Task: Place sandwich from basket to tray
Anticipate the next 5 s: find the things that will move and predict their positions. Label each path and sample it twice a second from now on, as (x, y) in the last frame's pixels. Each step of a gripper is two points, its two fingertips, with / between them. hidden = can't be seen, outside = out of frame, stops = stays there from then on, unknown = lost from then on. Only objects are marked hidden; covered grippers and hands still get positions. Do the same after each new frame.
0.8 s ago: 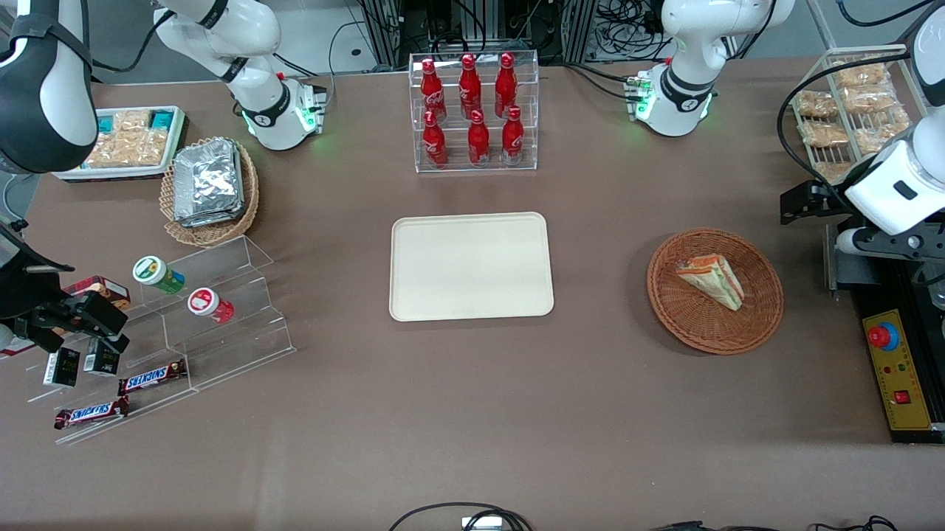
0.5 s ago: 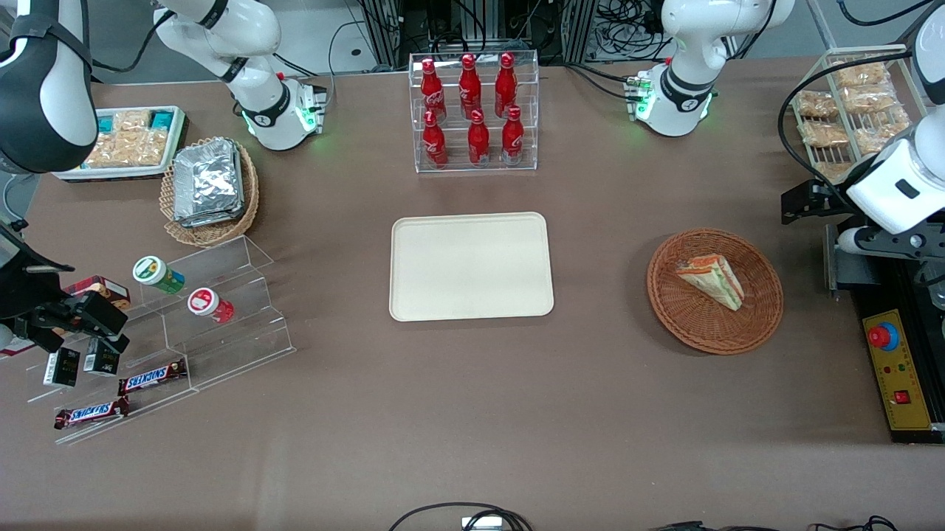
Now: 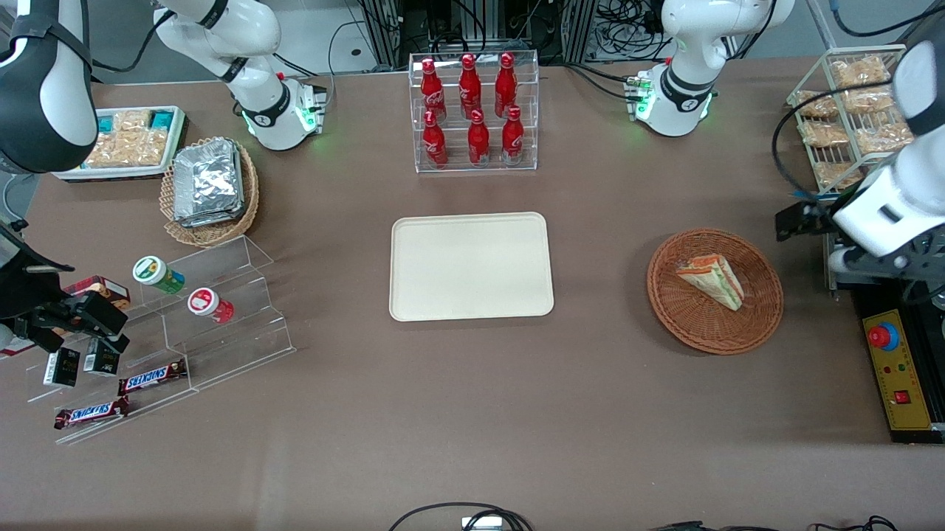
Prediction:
wrapped triangular sandwich: (712, 280) (712, 280) (712, 280) (712, 280) (712, 280) (712, 280) (713, 281) (721, 281) (714, 279) (647, 275) (576, 265)
gripper: (781, 236)/(841, 241) (743, 269)/(793, 263) (720, 279)/(758, 260) (713, 284)/(742, 259) (719, 287)/(741, 259) (705, 292)/(725, 263) (707, 285)/(715, 272) (721, 278)/(726, 272) (718, 278)/(726, 272) (633, 261)/(643, 259) (572, 245)/(581, 245)

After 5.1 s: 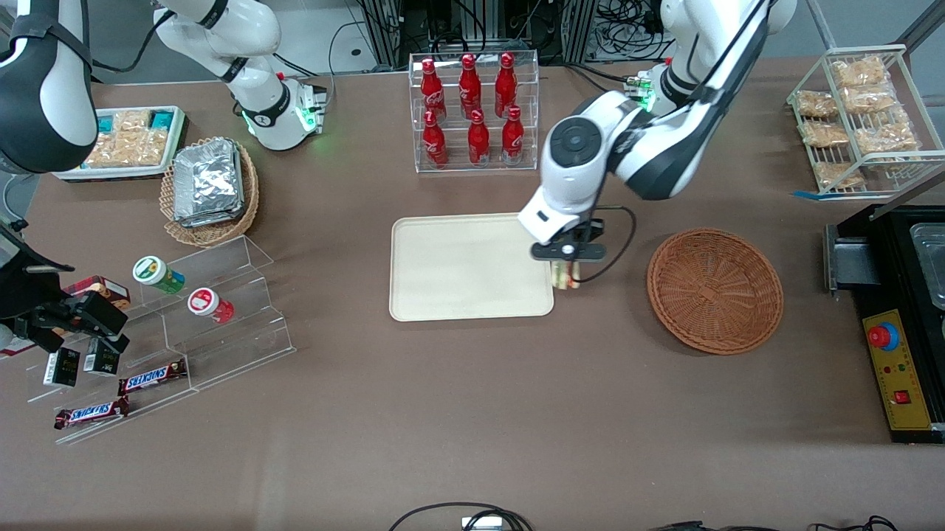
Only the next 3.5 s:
wrapped triangular sandwich: (564, 264) (525, 258) (514, 254) stops
gripper: (562, 245)/(572, 245) (519, 244)/(528, 245) (509, 245)/(516, 246) (501, 245)/(525, 246) (492, 251)/(530, 251) (524, 279)/(566, 268) (603, 292)/(648, 271) (681, 267)/(733, 251)

